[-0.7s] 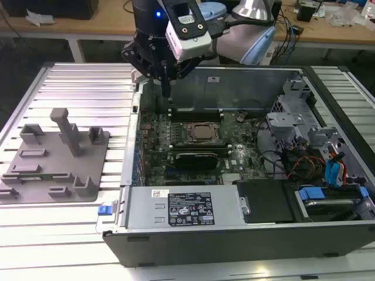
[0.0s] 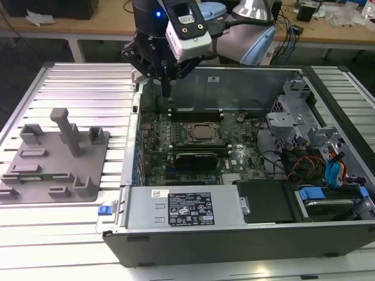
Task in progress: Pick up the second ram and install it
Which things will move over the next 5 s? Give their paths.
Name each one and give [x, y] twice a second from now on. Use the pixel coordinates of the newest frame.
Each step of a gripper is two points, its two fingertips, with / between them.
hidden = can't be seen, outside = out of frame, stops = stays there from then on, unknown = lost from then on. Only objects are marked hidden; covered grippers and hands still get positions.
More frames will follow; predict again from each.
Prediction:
gripper: [161, 103]/[161, 103] [161, 103]/[161, 103] [159, 103]/[159, 103] [152, 103]/[151, 103] [145, 103]/[145, 103] [136, 103]/[136, 103] [125, 103]/[125, 103] [112, 103]/[112, 103] [102, 103]/[102, 103] [93, 103]/[93, 103] [82, 103]/[82, 103]

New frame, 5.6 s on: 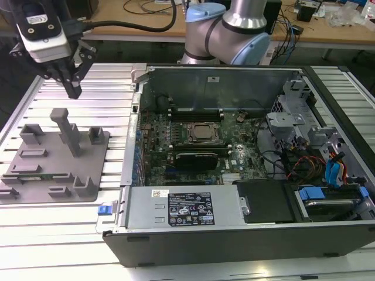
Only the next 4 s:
gripper: [70, 104]/[70, 104] [57, 105]/[57, 105] [48, 105]/[48, 105] [36, 107]/[36, 107] [24, 111]/[24, 111] [17, 114]/[17, 114] [12, 119]/[12, 119] [10, 130]/[10, 130] [9, 142]/[9, 142]

